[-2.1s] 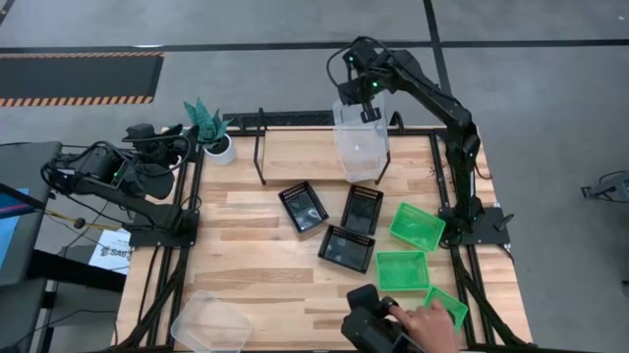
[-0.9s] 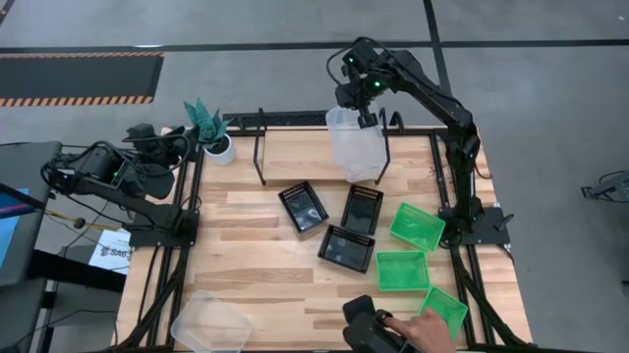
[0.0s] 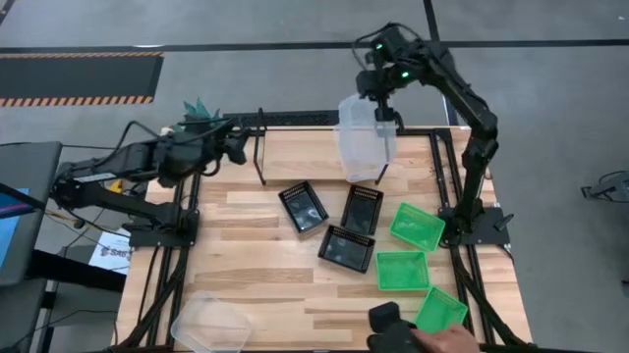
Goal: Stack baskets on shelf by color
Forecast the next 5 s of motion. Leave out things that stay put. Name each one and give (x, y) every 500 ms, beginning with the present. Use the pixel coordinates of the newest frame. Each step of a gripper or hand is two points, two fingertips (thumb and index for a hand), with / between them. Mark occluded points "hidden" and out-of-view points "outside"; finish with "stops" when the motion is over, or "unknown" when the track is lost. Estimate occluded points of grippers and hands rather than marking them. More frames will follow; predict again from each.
clear plastic container: (368, 129) (357, 138) stops
human hand: (455, 324)/(412, 331) (428, 299)/(384, 310) (420, 287)/(379, 303) (416, 283)/(375, 298) (418, 282)/(375, 293) (416, 287)/(382, 299) (418, 293)/(380, 298) (420, 300)/(377, 297) (428, 319)/(381, 311) outside outside
robot's left gripper: (234, 125)/(249, 130) (234, 123)/(250, 127) (232, 123)/(249, 126) (232, 122)/(248, 125) (231, 122)/(247, 126) (230, 123)/(247, 127) (230, 124)/(247, 127) (229, 120)/(245, 123) stops
robot's right gripper: (356, 101)/(356, 101) (348, 106)/(348, 106) (349, 114)/(349, 114) (348, 118)/(348, 116) (346, 116)/(345, 114) (344, 122)/(342, 117) (341, 124)/(339, 119) (338, 119)/(336, 110) (343, 122)/(341, 111) (347, 138)/(347, 129) (354, 164)/(358, 157)

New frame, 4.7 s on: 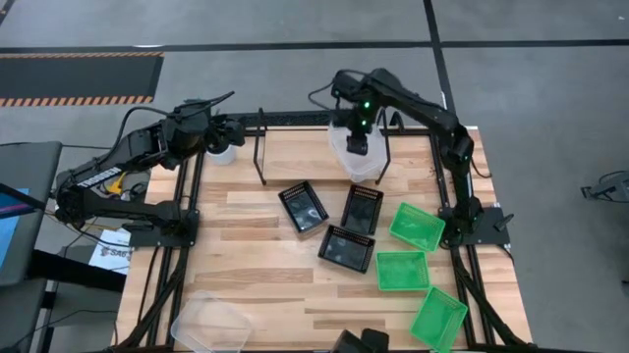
clear plastic container: (358, 141) (358, 141) (360, 144) (361, 144) (356, 140) (346, 133) (343, 128) (346, 126) stops
clear plastic container: (360, 149) (360, 149) (360, 149) (361, 148) (357, 144) (347, 136) (344, 131) (346, 129) stops
robot's right gripper: (351, 153)/(352, 145) (350, 164)/(355, 157) (343, 162)/(348, 153) (345, 161)/(350, 153) (344, 158)/(345, 156) (337, 151)/(337, 150) (337, 144)/(337, 144) (347, 145)/(347, 145) (347, 145)/(347, 145) stops

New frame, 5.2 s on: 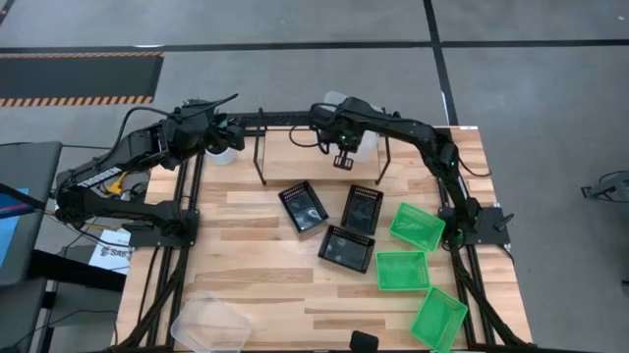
robot's right gripper: (352, 146)/(352, 146) (355, 143)/(355, 143) (353, 146)/(353, 146) (354, 146)/(354, 146) (355, 147)/(355, 145) (352, 148)/(353, 143) (347, 150)/(349, 140) (348, 136)/(352, 128) (355, 125)/(360, 117) (360, 123)/(366, 115) (370, 145)/(374, 137)

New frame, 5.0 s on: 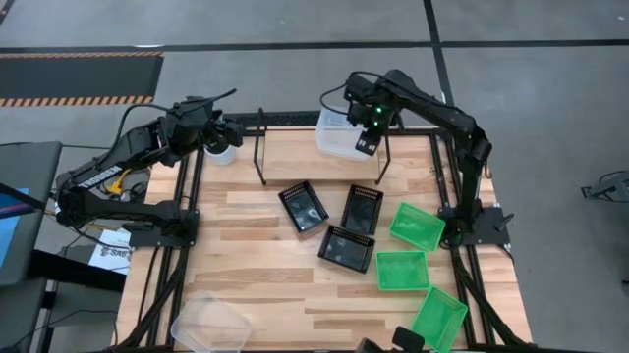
robot's right gripper: (370, 145)/(374, 137) (371, 151)/(372, 142) (373, 164)/(373, 155) (372, 166)/(371, 158) (366, 162)/(365, 155) (366, 156)/(362, 148) (368, 161)/(363, 150) (370, 155)/(366, 144) (372, 154)/(369, 146) (352, 161)/(352, 159) (343, 162)/(343, 162)

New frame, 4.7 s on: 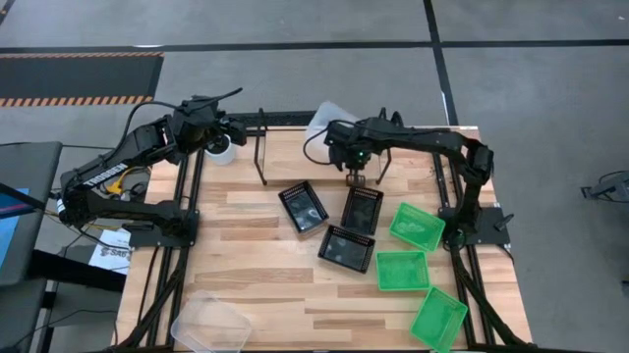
clear plastic container: (338, 133) (350, 136) (352, 139) stops
clear plastic container: (338, 135) (350, 138) (352, 141) stops
clear plastic container: (210, 326) (210, 326) (210, 326) (210, 326) (210, 326) (210, 326) (210, 326) (210, 326) (210, 326) (225, 314) (265, 283)
robot's left gripper: (225, 112)/(243, 117) (232, 118)/(248, 123) (236, 121)/(251, 128) (239, 124)/(253, 131) (246, 168)/(254, 179) (230, 215)/(241, 224) (228, 252)/(237, 267) (225, 273)/(229, 294) (222, 310)/(221, 333) (245, 333)/(245, 351) (297, 281)/(299, 290)
robot's right gripper: (349, 164)/(349, 164) (341, 164)/(342, 164) (340, 169)/(341, 168) (330, 167)/(337, 163) (325, 150)/(333, 143) (328, 154)/(334, 146) (325, 182)/(329, 174) (331, 228)/(334, 220) (339, 255)/(341, 246) (340, 255)/(340, 246) (351, 252)/(351, 242)

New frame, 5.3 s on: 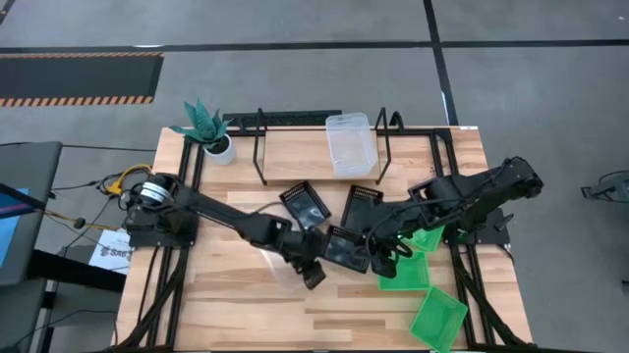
clear plastic container: (292, 262) (294, 265) (297, 269) (308, 279) (317, 288) (315, 287) (314, 287) (316, 275) (326, 245) (345, 174) (356, 130)
robot's left gripper: (318, 270)/(322, 276) (272, 213)/(275, 216) (263, 218)/(263, 218) (271, 276)/(271, 276) (294, 320)/(294, 320) (261, 317)/(261, 317) (251, 309)/(251, 309) (249, 308)/(249, 308) (241, 313)/(241, 313) (253, 241)/(253, 241) (245, 166)/(250, 170)
robot's right gripper: (355, 258)/(355, 248) (357, 264)/(358, 254) (356, 266)/(357, 256) (357, 272)/(358, 262) (357, 288)/(363, 280) (341, 300)/(354, 294) (343, 295)/(357, 291) (342, 300)/(343, 300) (335, 274)/(335, 273) (370, 141)/(370, 141) (369, 86)/(369, 86)

